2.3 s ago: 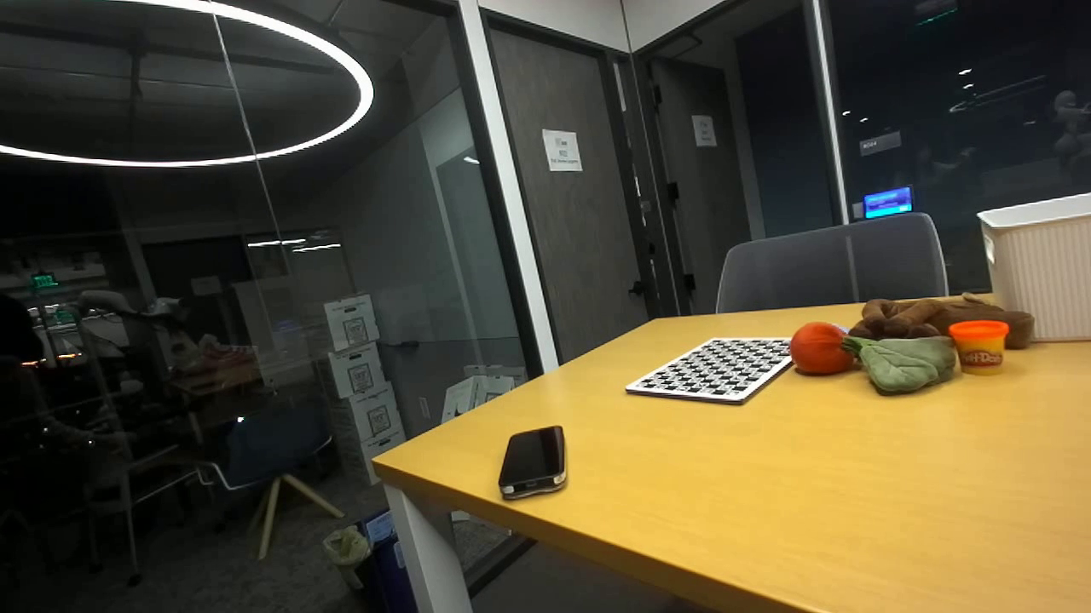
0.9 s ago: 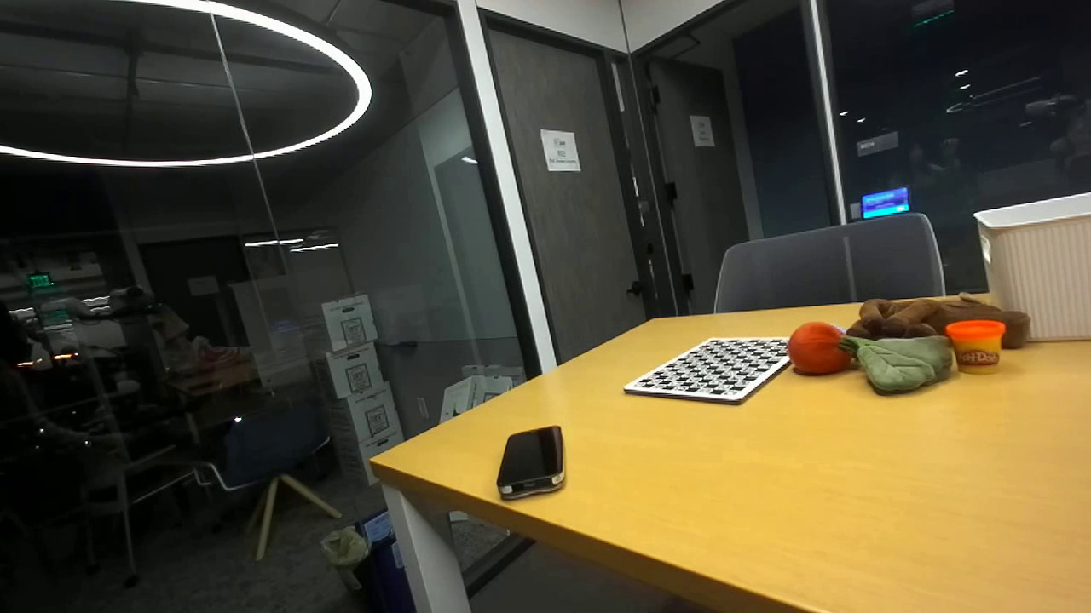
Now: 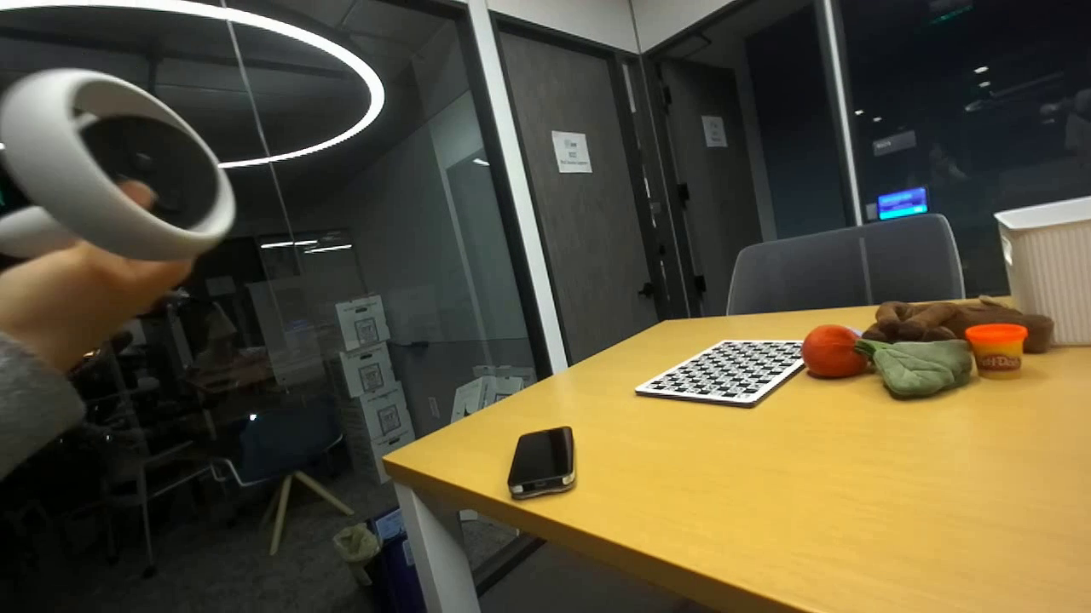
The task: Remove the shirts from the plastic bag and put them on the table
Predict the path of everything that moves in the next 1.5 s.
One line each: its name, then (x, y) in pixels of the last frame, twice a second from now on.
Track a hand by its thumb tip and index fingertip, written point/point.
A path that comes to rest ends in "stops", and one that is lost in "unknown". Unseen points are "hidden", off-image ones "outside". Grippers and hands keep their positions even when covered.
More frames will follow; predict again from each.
white VR controller: (109, 169) (131, 255) (153, 341) (167, 398)
human hand: (145, 192)/(188, 266) (142, 284)/(222, 338) (139, 375)/(257, 411) (136, 436)/(280, 460)

